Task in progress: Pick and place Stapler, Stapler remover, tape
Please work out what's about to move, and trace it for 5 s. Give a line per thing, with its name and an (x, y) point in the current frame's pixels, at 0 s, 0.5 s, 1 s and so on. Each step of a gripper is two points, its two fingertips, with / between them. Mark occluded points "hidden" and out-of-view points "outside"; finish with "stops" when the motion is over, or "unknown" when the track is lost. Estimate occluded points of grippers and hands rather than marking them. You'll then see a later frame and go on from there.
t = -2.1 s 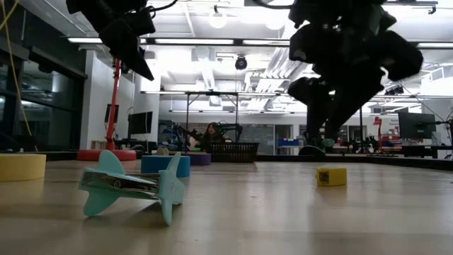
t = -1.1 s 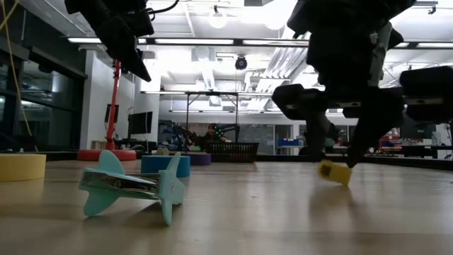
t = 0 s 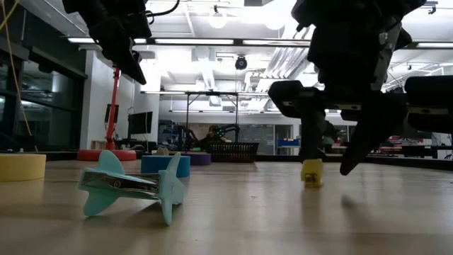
small yellow stapler: (312, 173) (313, 174) (322, 174) (304, 151) (267, 106) (250, 101) (236, 115) (240, 135) hidden hidden hidden
robot's left gripper: (144, 82)/(140, 77) (144, 82)/(140, 77) (144, 82)/(140, 77) (144, 82)/(140, 77) (149, 80)/(145, 75) (154, 77)/(151, 72) (153, 78)/(154, 74) (153, 79)/(156, 74) (153, 79)/(156, 74) (167, 86)/(168, 82) (179, 122)/(181, 117)
robot's right gripper: (342, 170)/(307, 162) (336, 177)/(300, 169) (331, 183)/(312, 179) (313, 157)/(306, 156) (269, 109)/(269, 111) (250, 102)/(252, 103) (237, 115)/(239, 117) (239, 134)/(242, 136) (241, 136)/(245, 139) (253, 114)/(257, 116) (271, 111)/(276, 113)

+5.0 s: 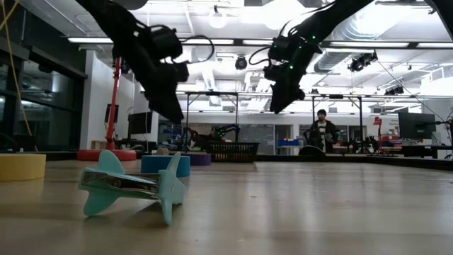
purple tape roll: (197, 159) (197, 159) (197, 159) (195, 159) (193, 159) (196, 153) (222, 119) (239, 78) (247, 59) (250, 50) (257, 35)
robot's left gripper: (179, 122)/(181, 117) (178, 142)/(189, 136) (184, 147)/(195, 141) (182, 147)/(193, 144) (177, 158)/(188, 155) (177, 165)/(182, 164) (215, 129)/(216, 128) (237, 76)/(238, 76) (245, 57)/(246, 57) (248, 53)/(248, 53) (256, 36)/(257, 36)
robot's right gripper: (271, 111)/(276, 113) (277, 113)/(281, 115) (277, 113)/(281, 115) (280, 114)/(284, 116) (282, 115)/(286, 116) (283, 115)/(287, 117) (276, 106)/(278, 110) (268, 68)/(265, 76) (258, 57)/(256, 62) (256, 44)/(253, 49) (258, 20)/(254, 27)

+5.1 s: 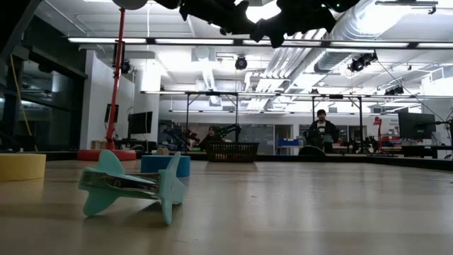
purple tape roll: (259, 31) (262, 34) (271, 48) (320, 45) (401, 46) (450, 50) hidden hidden hidden hidden hidden
robot's left gripper: (257, 34)/(258, 34) (258, 35)/(259, 35) (251, 31)/(255, 31) (227, 27)/(228, 28) (209, 44)/(206, 43) stops
robot's right gripper: (259, 18)/(255, 24) (258, 23)/(257, 25) (263, 44)/(263, 45) (314, 51)/(314, 53) (403, 43)/(404, 46) outside outside outside outside outside outside

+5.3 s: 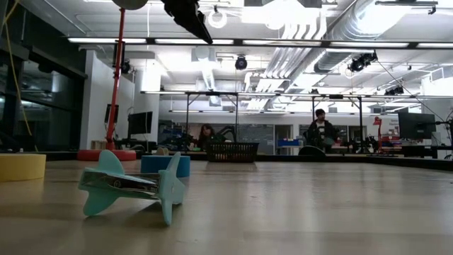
robot's left gripper: (210, 43)/(205, 40) (203, 47)/(197, 44) (191, 53)/(186, 47) (174, 57)/(177, 51) (165, 65)/(172, 60) (164, 91)/(175, 88) (175, 103)/(187, 99) (188, 131)/(204, 122) (156, 142)/(171, 139) (143, 166)/(156, 164) (156, 165)/(158, 164)
robot's right gripper: outside outside (431, 44)/(439, 65) (354, 78)/(362, 87) (346, 90)/(352, 95) stops

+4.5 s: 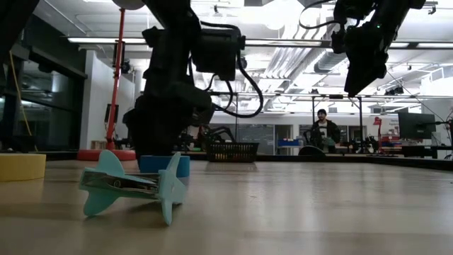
blue tape roll: (165, 166) (163, 161) (236, 69) (252, 45) (267, 20) (280, 1) (281, 0) (285, 3) (309, 27) (333, 50) hidden
robot's left gripper: (143, 166)/(156, 164) (156, 165)/(158, 164) (229, 75)/(231, 74) (264, 19)/(266, 18) (269, 10)/(271, 9) outside outside outside outside (222, 10)/(223, 12) (217, 12)/(215, 16)
robot's right gripper: (347, 92)/(350, 97) (347, 92)/(350, 97) (322, 63)/(320, 74) (294, 12)/(287, 25) outside/(280, 9) outside outside outside (288, 18)/(287, 20) (338, 43)/(338, 47) (429, 47)/(432, 50)

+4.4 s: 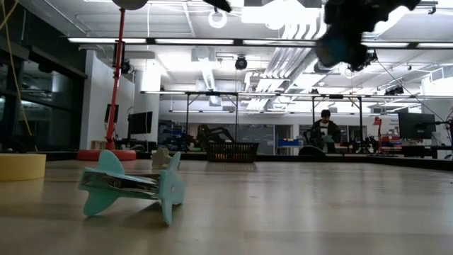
robot's left gripper: (227, 9)/(229, 11) (218, 11)/(217, 15) (215, 15)/(211, 19) (217, 14)/(212, 18) (217, 15)/(211, 19) (217, 15)/(211, 19) (217, 15)/(211, 18) (217, 14)/(211, 18) (214, 17)/(207, 21) (197, 37)/(192, 38) (157, 55)/(154, 52)
robot's right gripper: (319, 40)/(319, 43) (415, 49)/(417, 52) outside outside outside outside outside outside outside (440, 52)/(451, 67) (373, 70)/(377, 80)

